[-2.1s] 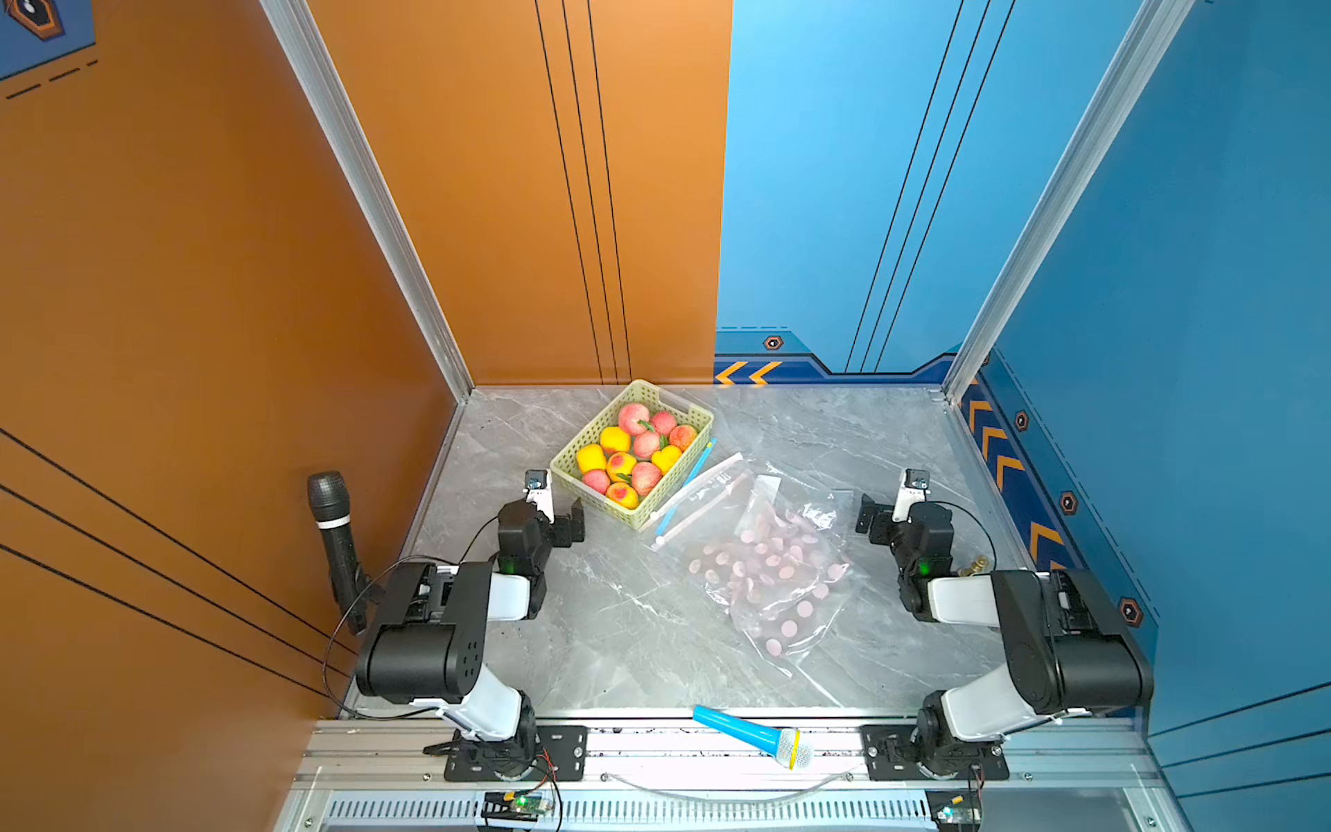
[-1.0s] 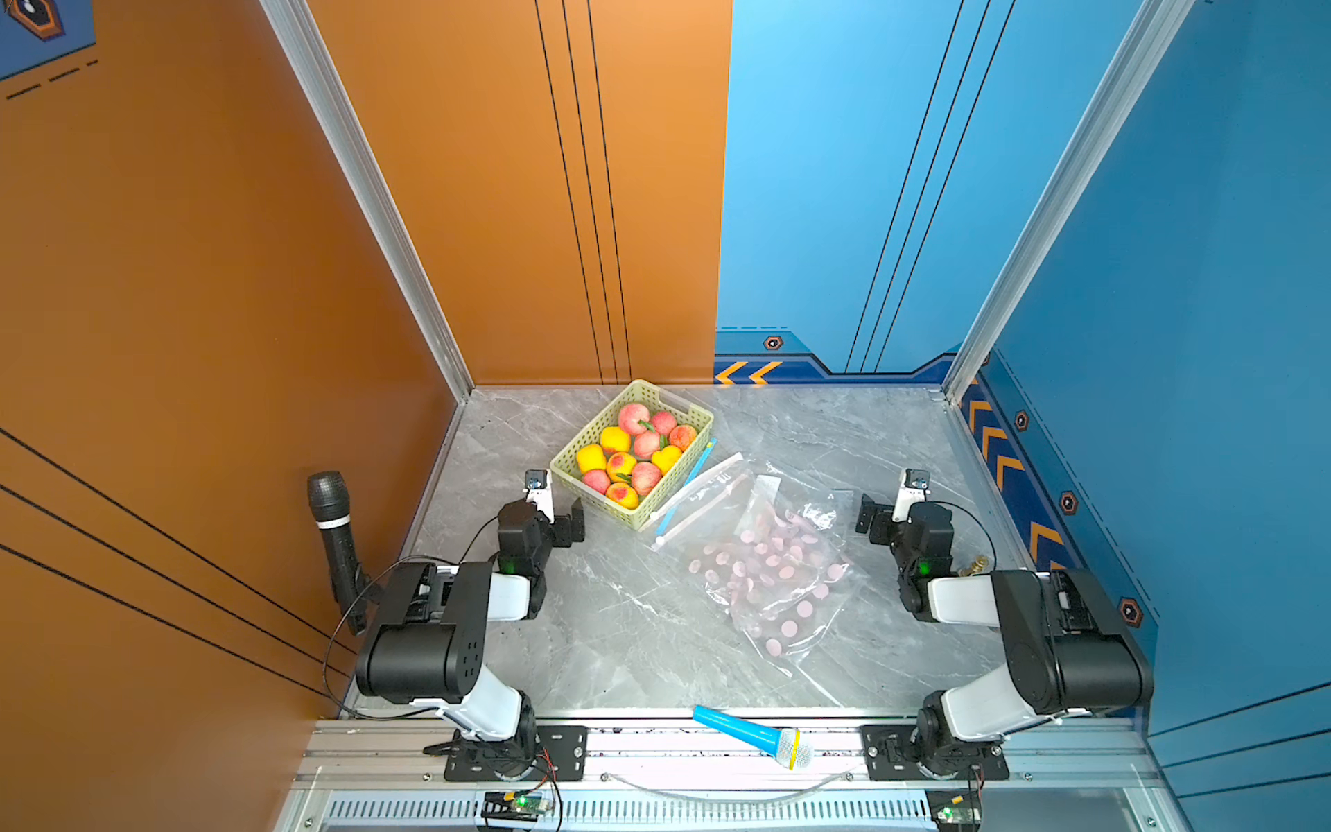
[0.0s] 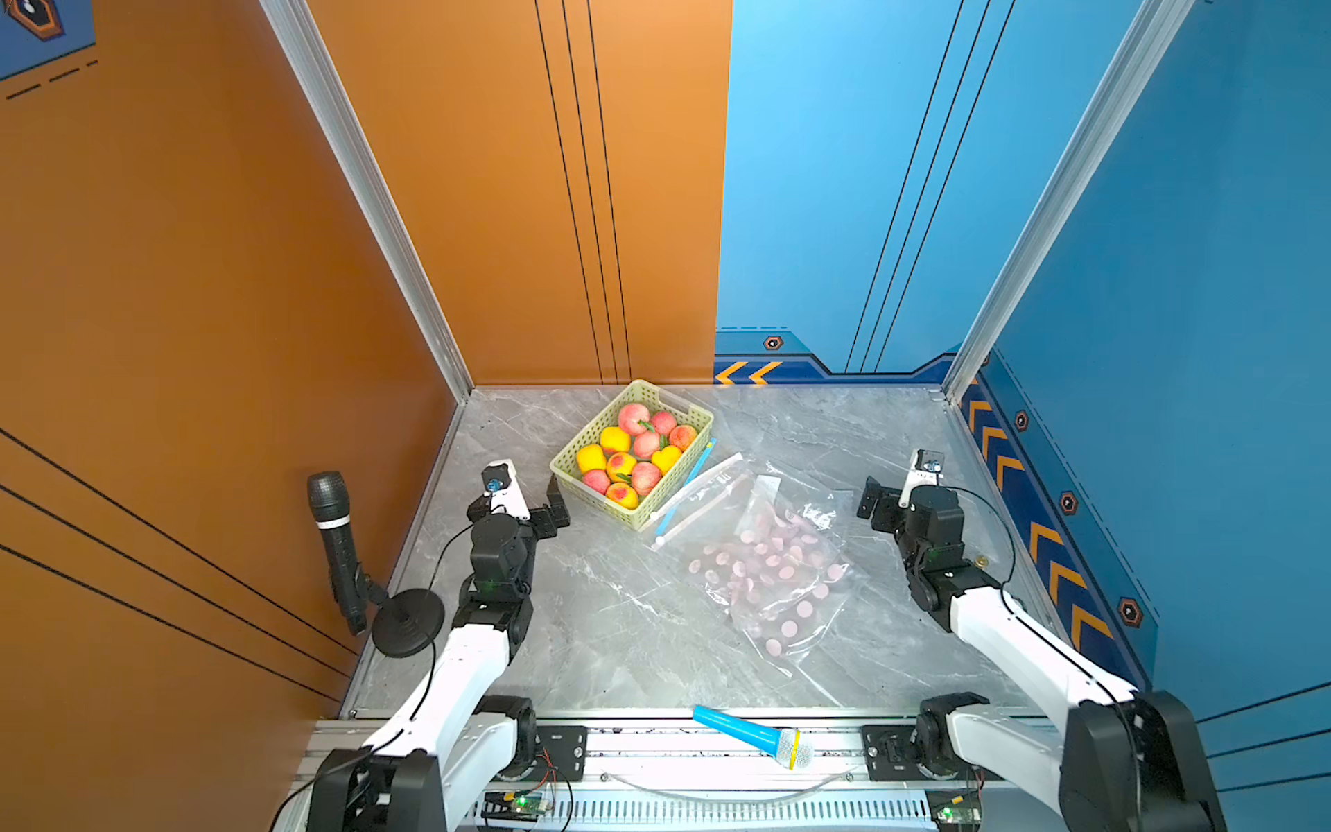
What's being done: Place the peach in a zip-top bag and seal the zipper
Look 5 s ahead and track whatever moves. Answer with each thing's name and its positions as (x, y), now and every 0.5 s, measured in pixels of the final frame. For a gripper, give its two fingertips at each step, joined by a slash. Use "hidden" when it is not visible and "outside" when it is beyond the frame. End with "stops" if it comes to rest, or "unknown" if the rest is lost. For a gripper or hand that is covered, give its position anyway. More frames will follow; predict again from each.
clear zip-top bag with pink zipper: (757, 547) (757, 547) (757, 547) (766, 533) (775, 521) (778, 518) (778, 518) (778, 518) (776, 514) (770, 500) (759, 499)
pink-dotted zip-top bags with blue zipper: (765, 557) (765, 557) (765, 557) (777, 548) (787, 541) stops
robot's left gripper: (499, 486)/(553, 477) (555, 517)/(607, 511) (563, 532)/(616, 526) (577, 530)/(629, 525) (597, 517)/(647, 512) (653, 497)/(698, 495) (698, 479)/(742, 480) (698, 493)/(740, 492) (722, 491)/(732, 491) (717, 451)/(717, 451) (696, 461)/(697, 462)
robot's right gripper: (869, 480)/(925, 490) (810, 520)/(869, 528) (773, 581)/(824, 591) (818, 585)/(828, 589) (851, 536)/(856, 537) (849, 517)/(850, 517) (851, 515)/(852, 515) (853, 516)/(855, 516) (848, 522)/(849, 522) (840, 506)/(871, 508) (852, 454)/(895, 454)

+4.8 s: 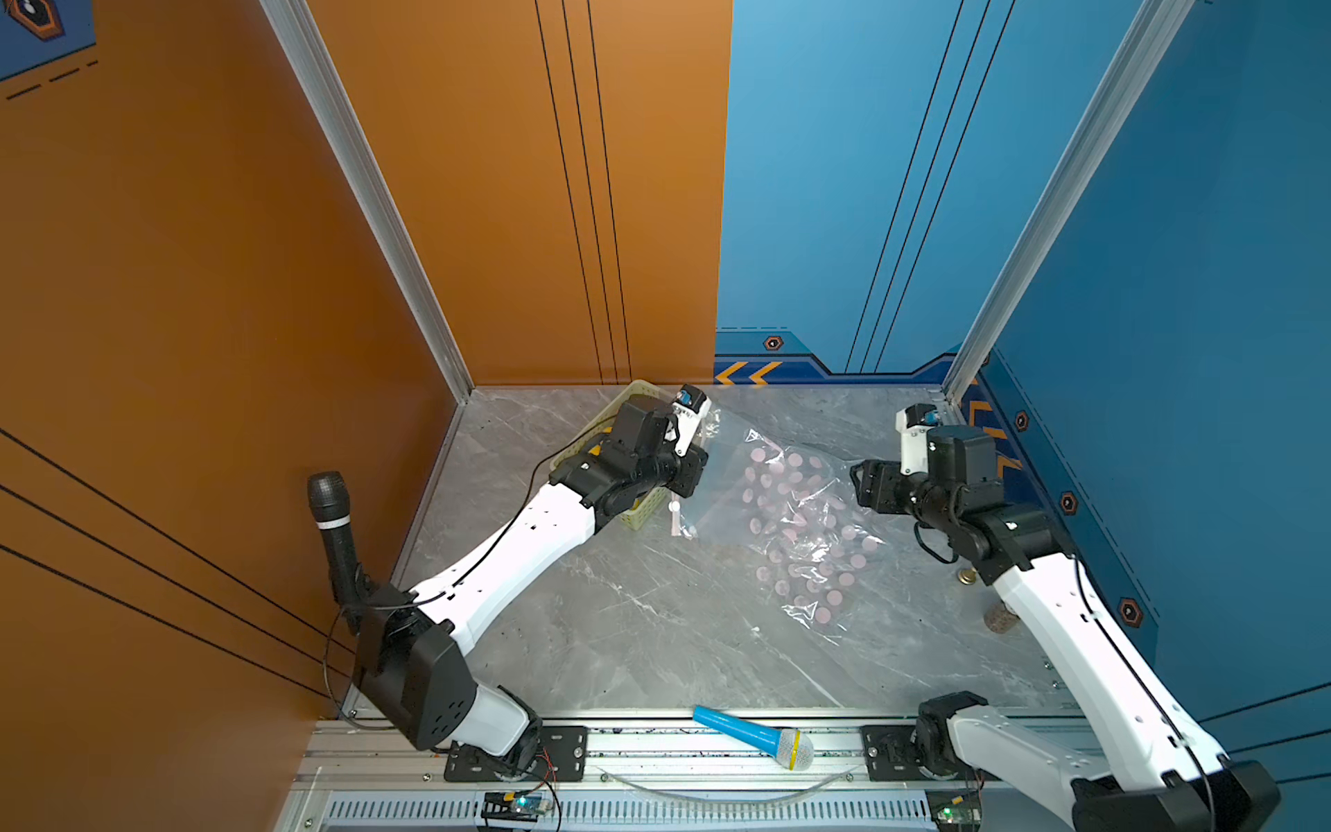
clear zip-top bag with pink zipper: (763, 489) (752, 514) (752, 534) (763, 543) (763, 551) (757, 549) (767, 535) (778, 520) (772, 519) (766, 517) (759, 515)
robot's left gripper: (702, 453)/(702, 454) (683, 460)/(683, 461) (713, 529)/(713, 530) (726, 540)/(726, 541) (727, 543)/(727, 544) (714, 541)/(714, 541) (708, 497)/(726, 549) (666, 481)/(713, 491) (643, 472)/(688, 474) (696, 519)/(743, 525) (688, 505)/(690, 505)
robot's right gripper: (851, 471)/(894, 474) (833, 445)/(875, 442) (773, 464)/(809, 446) (741, 513)/(777, 482) (741, 513)/(766, 489) (786, 463)/(792, 459) (802, 442)/(804, 441) (799, 467)/(801, 466) (795, 472)/(797, 471) (775, 478)/(777, 477) (759, 497)/(761, 496)

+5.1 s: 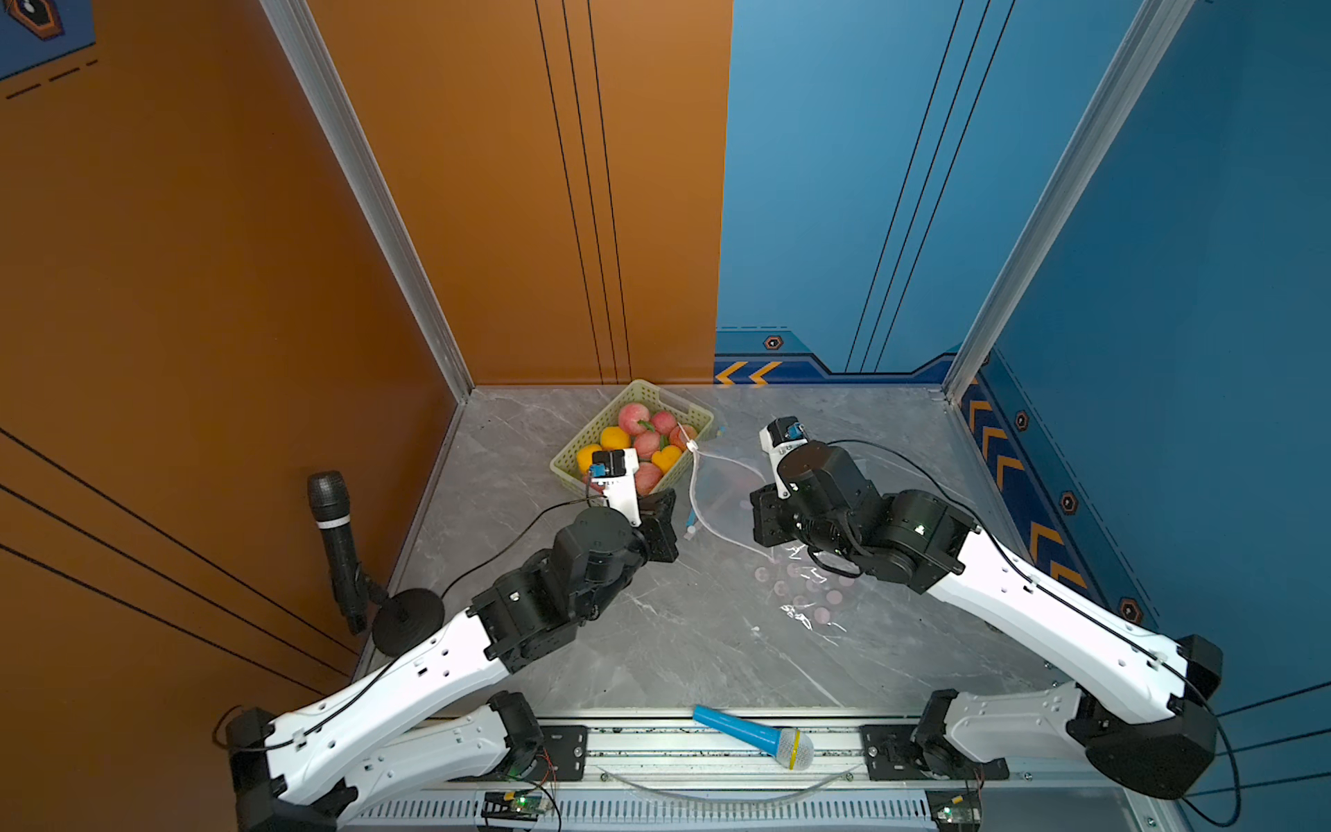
clear zip-top bag with pink zipper: (757, 514) (728, 501) (690, 517) (636, 509) (612, 548) (627, 562) (635, 562) (638, 563) (641, 566) (648, 574) (635, 577)
robot's left gripper: (673, 493)/(674, 493) (631, 519)/(685, 521) (643, 524)/(659, 521) (611, 496)/(611, 496) (612, 531)/(613, 531) (657, 542)/(658, 543) (670, 544)/(671, 545) (673, 554)/(674, 554) (679, 554)/(679, 554) (689, 565)/(690, 565) (687, 572)/(687, 572)
robot's right gripper: (751, 499)/(753, 498) (721, 497)/(722, 497) (699, 517)/(701, 517) (651, 528)/(662, 526) (676, 515)/(696, 511) (702, 493)/(722, 495) (695, 502)/(712, 505) (690, 501)/(704, 503) (692, 507)/(696, 507) (698, 505)/(702, 506) (704, 504)/(708, 505)

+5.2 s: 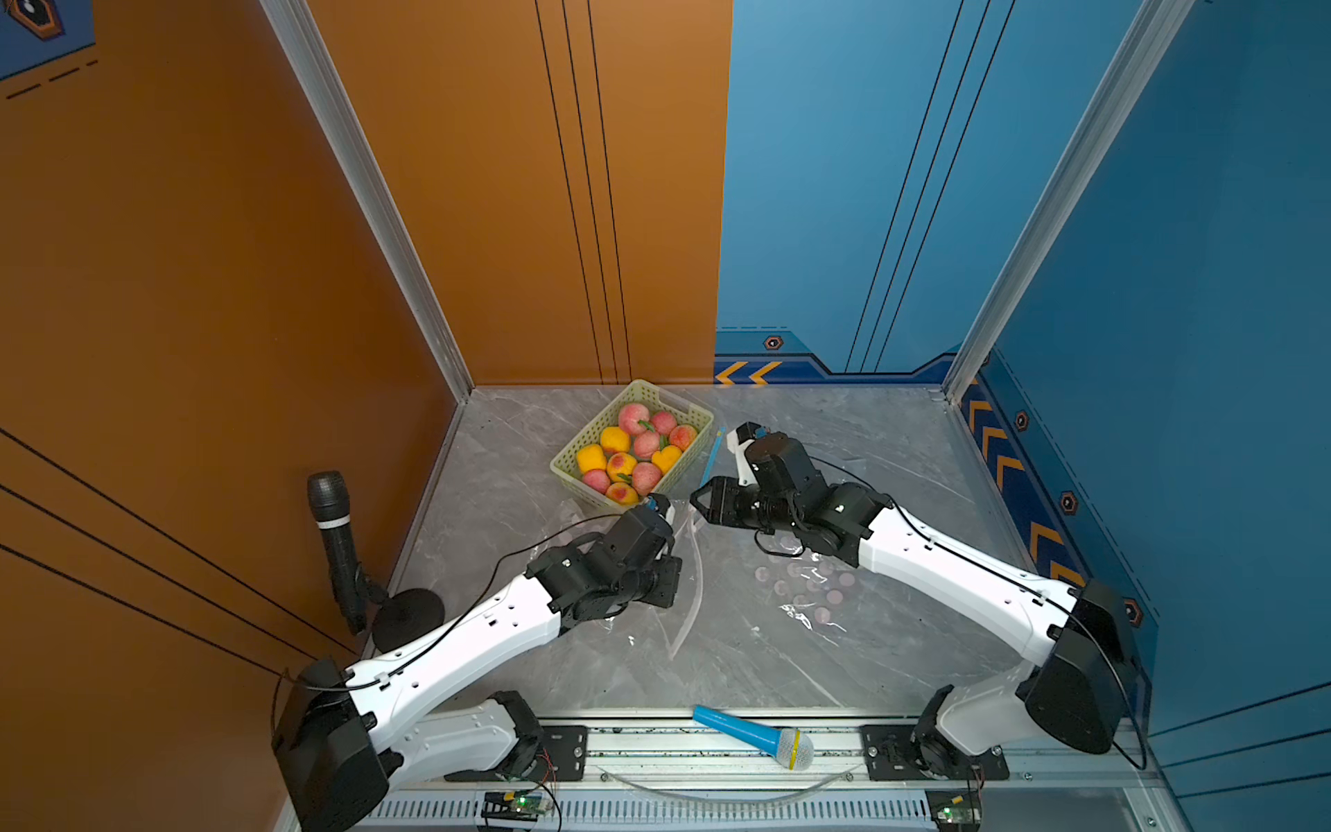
clear zip-top bag with pink zipper: (630, 578) (558, 555) (527, 550) (525, 549) (532, 548) (542, 545) (556, 542) (567, 540) (572, 539) (579, 534) (586, 528)
pink-dotted zip-top bags with blue zipper: (794, 541) (794, 541) (794, 541) (794, 541) (799, 542) (803, 543) (810, 541) (821, 539) stops
pale green fruit basket: (632, 453) (632, 453) (632, 453) (632, 453) (644, 467) (653, 476) stops
yellow peach: (616, 439) (616, 439) (616, 439) (616, 439) (624, 456) (630, 468) (629, 474) (628, 483) (628, 483) hidden hidden
yellow peach with red blush: (620, 466) (620, 466) (620, 466) (620, 466) (636, 481) (649, 493) (650, 496) (651, 501) (651, 501) hidden hidden
robot's left gripper: (669, 571)/(670, 571) (599, 543)/(599, 543) (564, 540)/(565, 540) (568, 540)/(569, 540) (571, 539)/(571, 539) (585, 537)/(585, 537) (597, 527)/(597, 527) (603, 525)/(603, 525) (606, 524)/(606, 524) (613, 504)/(614, 503) (616, 501)/(617, 501)
robot's right gripper: (691, 499)/(712, 502) (685, 447)/(709, 449) (643, 462)/(666, 455) (633, 481)/(660, 465) (661, 498)/(686, 479) (671, 499)/(695, 481) (669, 507)/(694, 487) (671, 506)/(692, 489) (678, 478)/(703, 464) (650, 489)/(674, 481) (621, 499)/(645, 490)

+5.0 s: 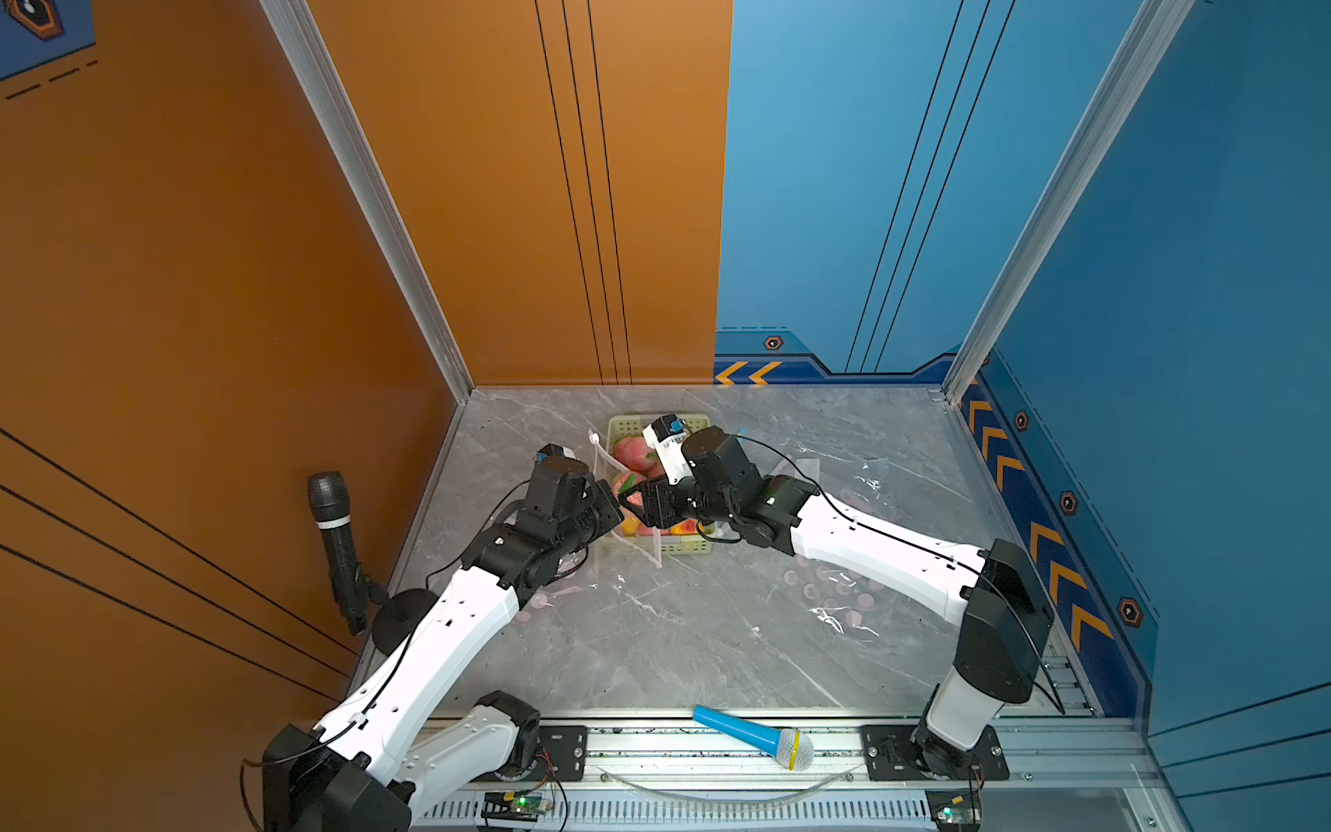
clear zip-top bag with pink zipper: (586, 528) (591, 519) (594, 513) (588, 517) (565, 523) (547, 530) (547, 530) (549, 532) (555, 529) (567, 521) (581, 513)
pink peach: (636, 501) (635, 512) (620, 527) (560, 556) hidden hidden hidden hidden hidden hidden hidden
yellow peach: hidden hidden hidden (628, 483) (628, 483) (627, 484) (624, 487) (622, 492) (639, 493) (654, 496) (634, 510)
robot's left gripper: (616, 501)/(617, 501) (624, 485)/(624, 484) (628, 480)/(628, 480) (608, 489)/(608, 488) (587, 496)/(588, 496) (574, 507)/(575, 506) (575, 507)/(575, 507) (577, 510)/(577, 510) (580, 511)/(580, 511) (592, 494)/(593, 494) (611, 486)/(612, 485)
robot's right gripper: (621, 499)/(645, 490) (633, 507)/(658, 498) (628, 536)/(663, 511) (678, 475)/(711, 465) (653, 502)/(688, 490) (619, 512)/(649, 499) (608, 526)/(636, 512) (611, 526)/(634, 513) (630, 508)/(655, 496) (642, 506)/(668, 493) (615, 518)/(640, 504)

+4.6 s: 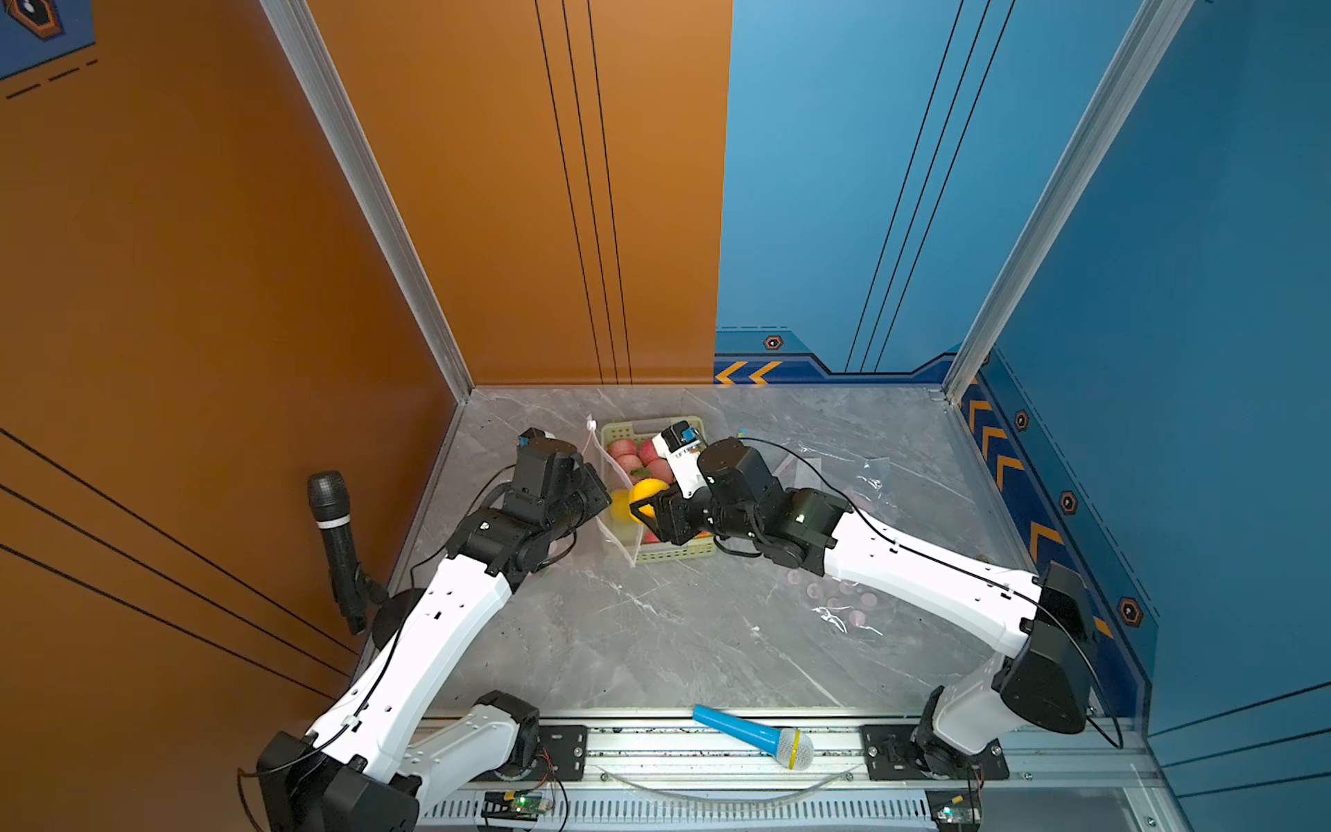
yellow peach: (649, 499) (629, 514) (587, 533) hidden hidden hidden hidden hidden hidden hidden hidden
yellow peach with red blush: hidden hidden hidden (657, 503) (657, 503) hidden hidden hidden (659, 483) (641, 499) (622, 516)
robot's right gripper: (634, 507)/(659, 494) (613, 524)/(637, 511) (604, 523)/(640, 503) (645, 483)/(681, 467) (663, 494)/(701, 483) (650, 509)/(686, 498) (648, 506)/(680, 498) (648, 507)/(673, 501) (650, 495)/(677, 487) (632, 518)/(659, 503) (606, 541)/(632, 521)

